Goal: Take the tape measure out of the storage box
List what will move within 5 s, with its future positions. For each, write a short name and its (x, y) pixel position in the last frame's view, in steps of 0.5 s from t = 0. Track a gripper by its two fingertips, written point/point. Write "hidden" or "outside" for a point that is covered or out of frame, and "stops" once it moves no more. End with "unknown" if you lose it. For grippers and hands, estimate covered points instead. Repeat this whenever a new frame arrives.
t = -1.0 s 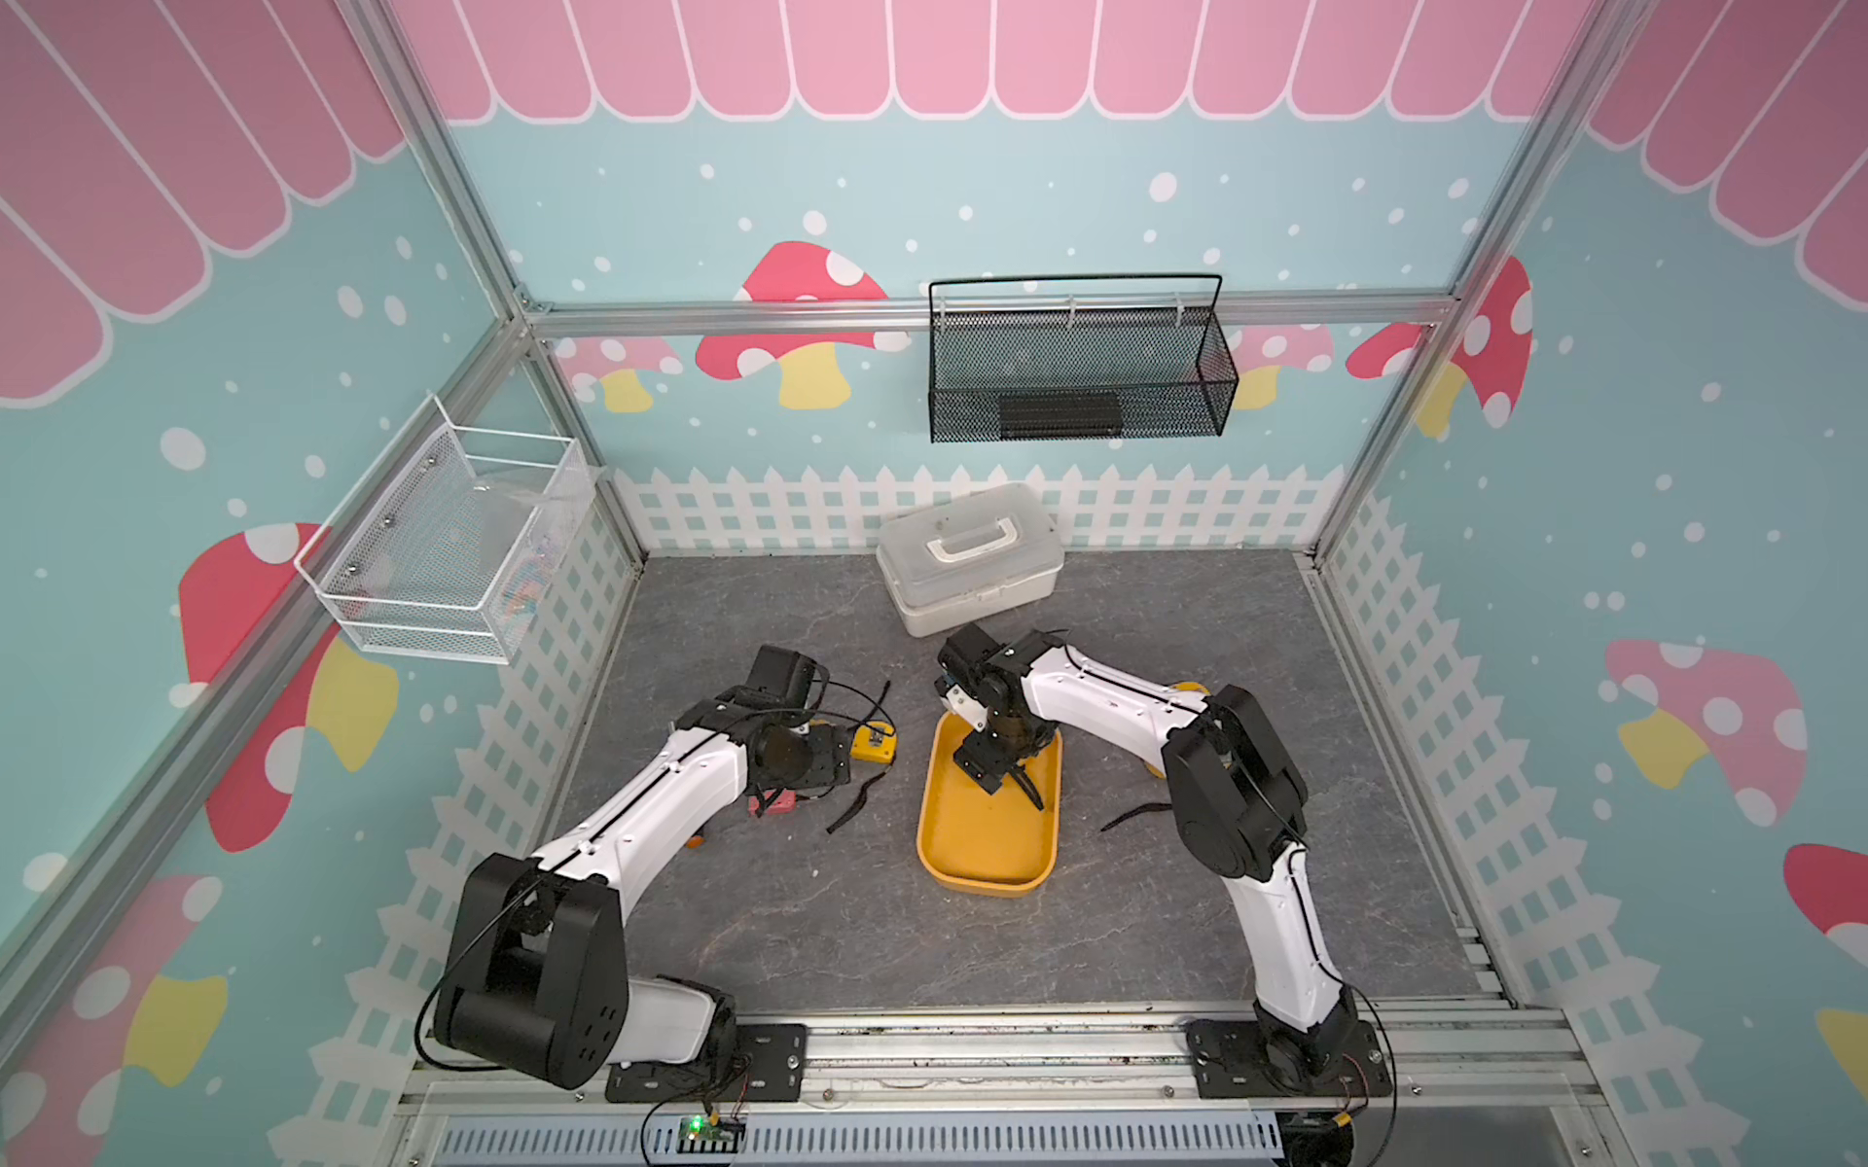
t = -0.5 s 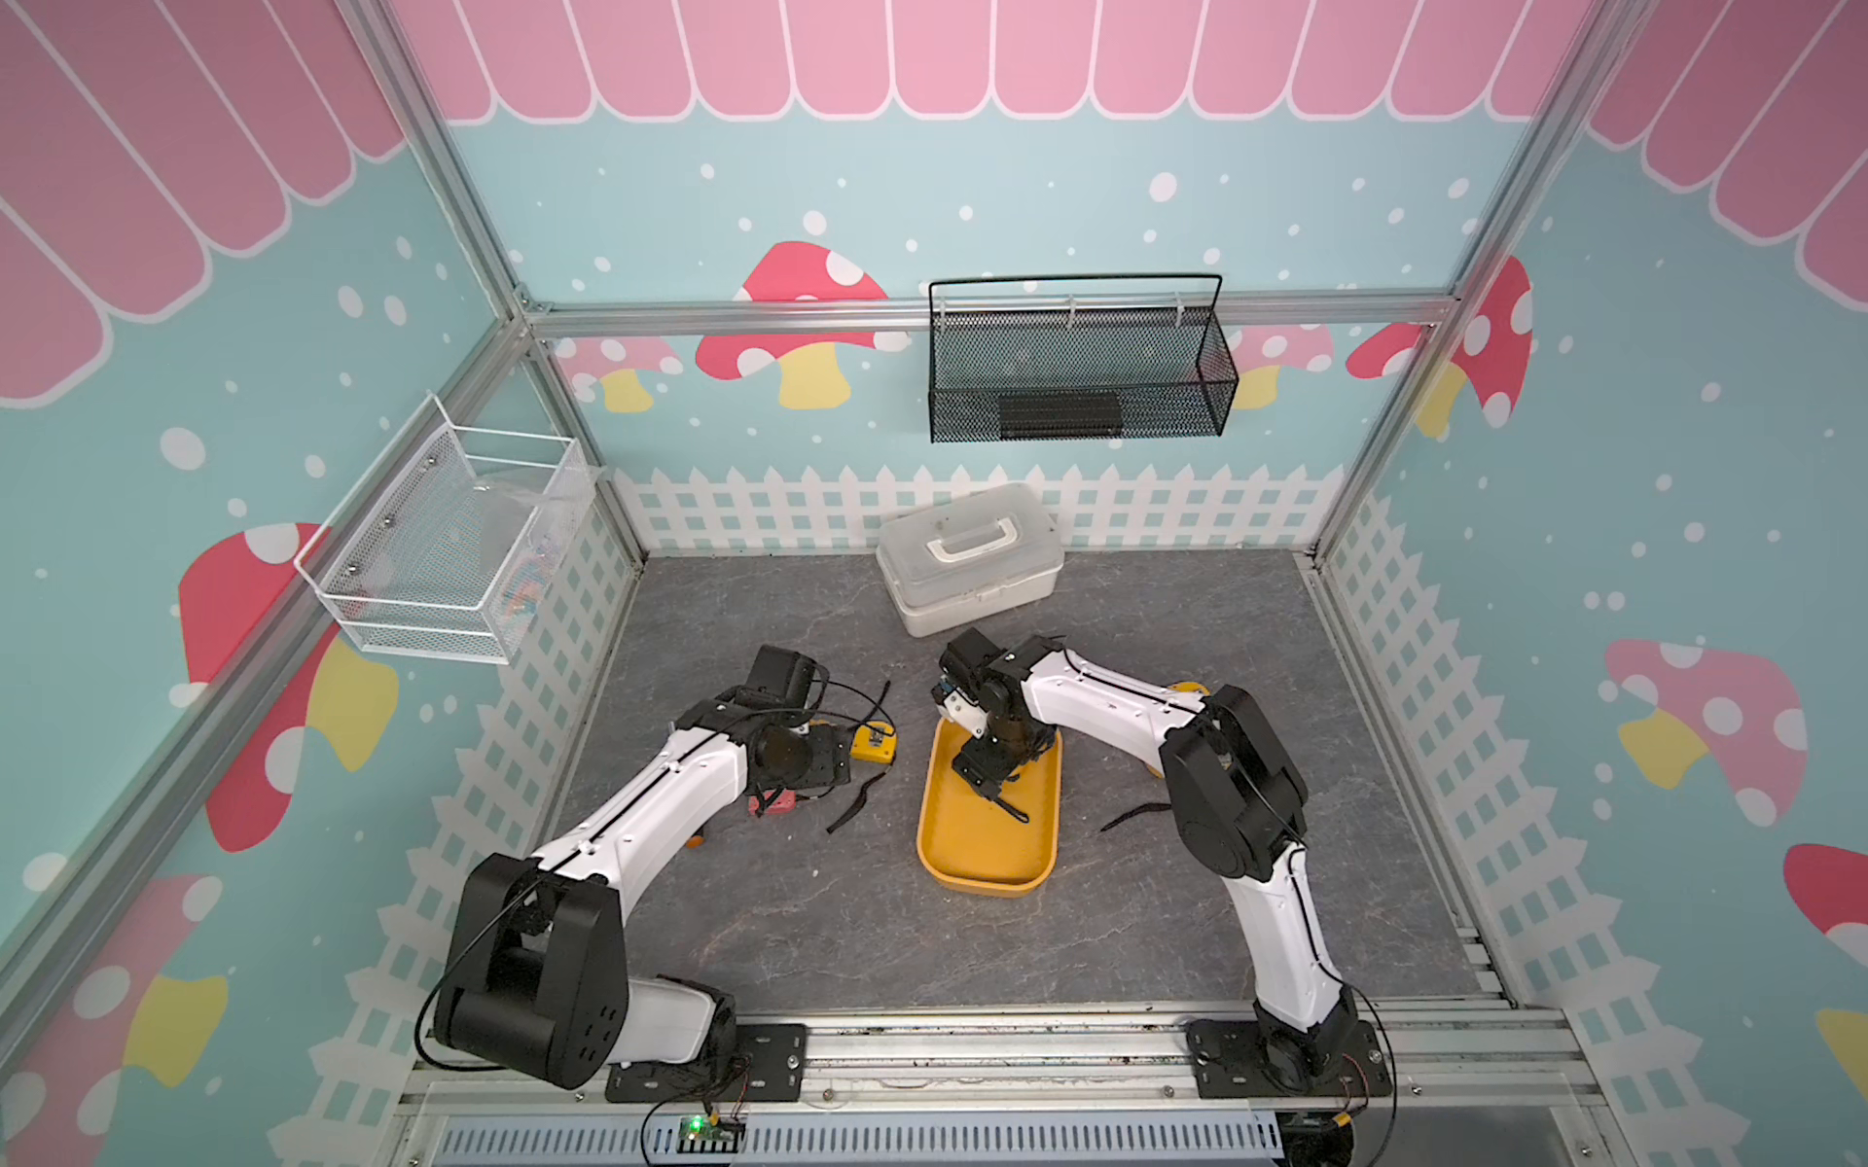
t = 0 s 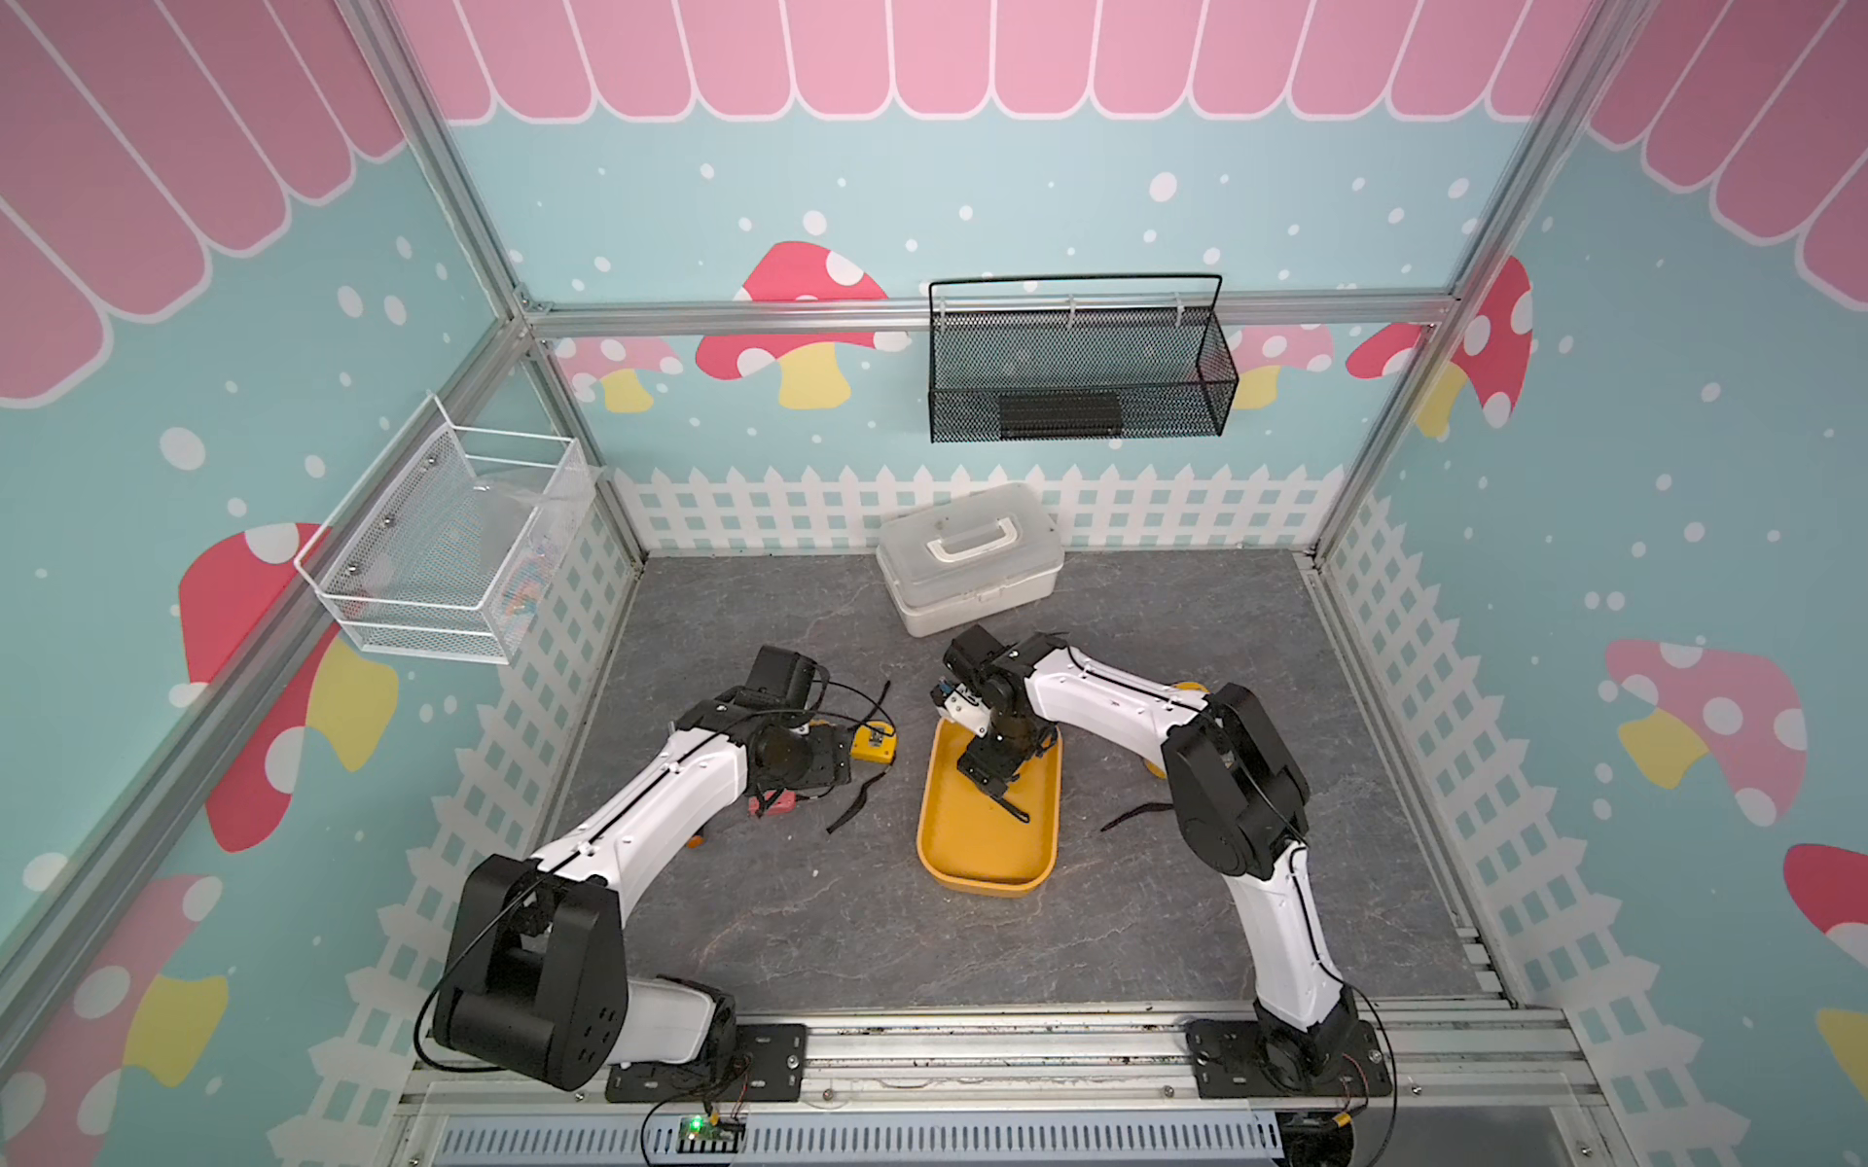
yellow and black tape measure: (984, 764) (989, 761) (989, 761) (989, 761) (989, 761) (989, 761) (993, 751) (1022, 677) (1086, 648) (1107, 710) (1119, 762)
robot's right gripper: (986, 788)/(1023, 742) (990, 779)/(1018, 730) (984, 781)/(1008, 733) (993, 773)/(1014, 728) (993, 772)/(1011, 733) (996, 776)/(1011, 743) (992, 766)/(1007, 734) (1002, 697)/(1022, 665) (1083, 644)/(1112, 618) (1097, 726)/(1125, 705) (1106, 774)/(1135, 755)

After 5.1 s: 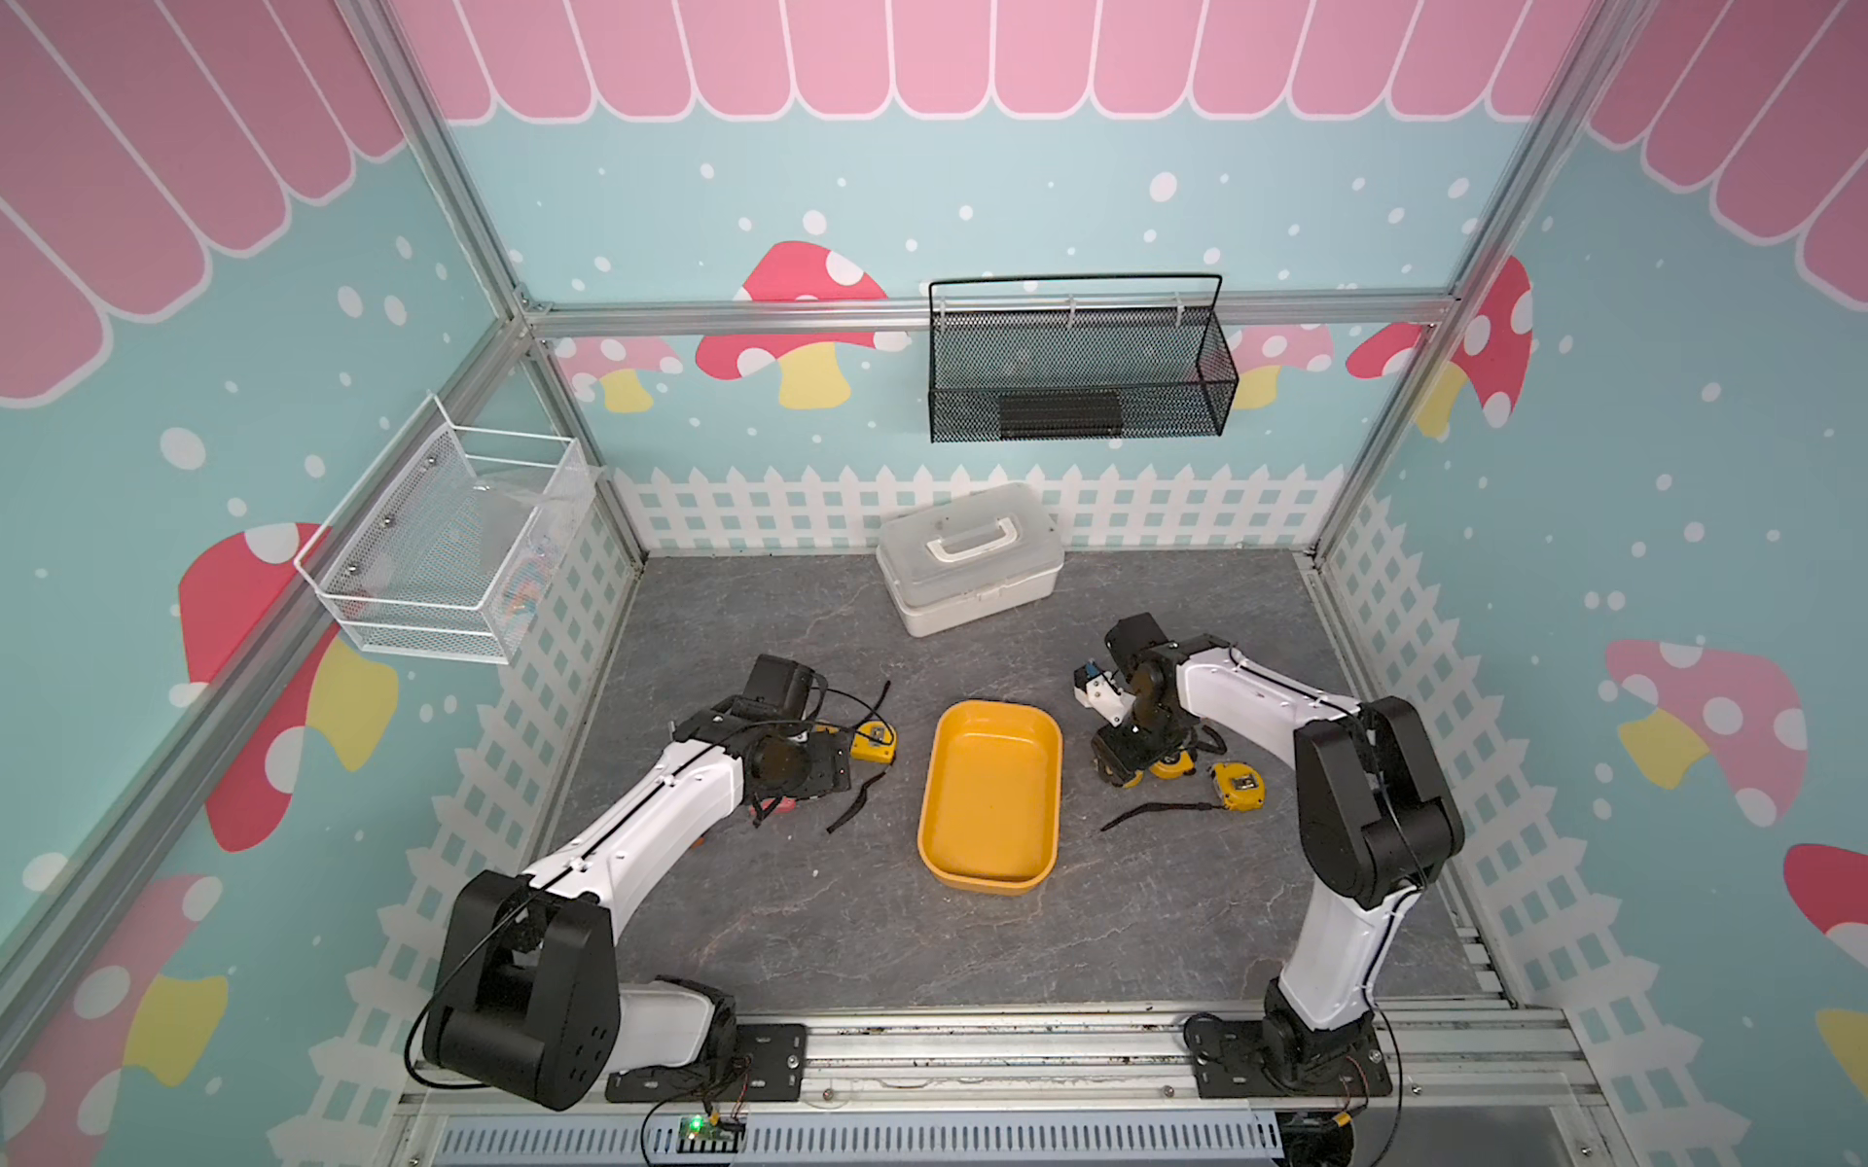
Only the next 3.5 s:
robot's left gripper: (782, 780)/(843, 770) (784, 778)/(846, 768) (770, 771)/(834, 760) (733, 742)/(808, 726) (682, 734)/(755, 711) (678, 711)/(750, 690) (703, 709)/(773, 694) (713, 698)/(783, 688)
robot's right gripper: (1107, 776)/(1136, 757) (1107, 783)/(1137, 765) (1105, 767)/(1150, 741) (1111, 728)/(1173, 693) (1175, 752)/(1250, 729) (1188, 734)/(1265, 721) (1191, 718)/(1265, 711) (1189, 712)/(1263, 704)

